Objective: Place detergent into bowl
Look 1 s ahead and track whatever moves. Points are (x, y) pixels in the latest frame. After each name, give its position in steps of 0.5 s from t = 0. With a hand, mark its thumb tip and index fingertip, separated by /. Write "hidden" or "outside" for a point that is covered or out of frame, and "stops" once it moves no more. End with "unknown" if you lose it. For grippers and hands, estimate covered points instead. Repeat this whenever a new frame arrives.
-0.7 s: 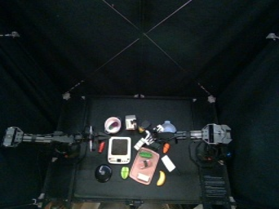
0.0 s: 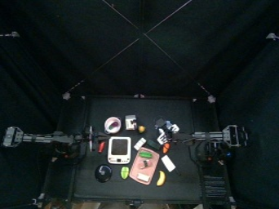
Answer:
hand on the right: (162, 144)/(157, 141) (167, 143)/(165, 142) (169, 142)/(166, 141)

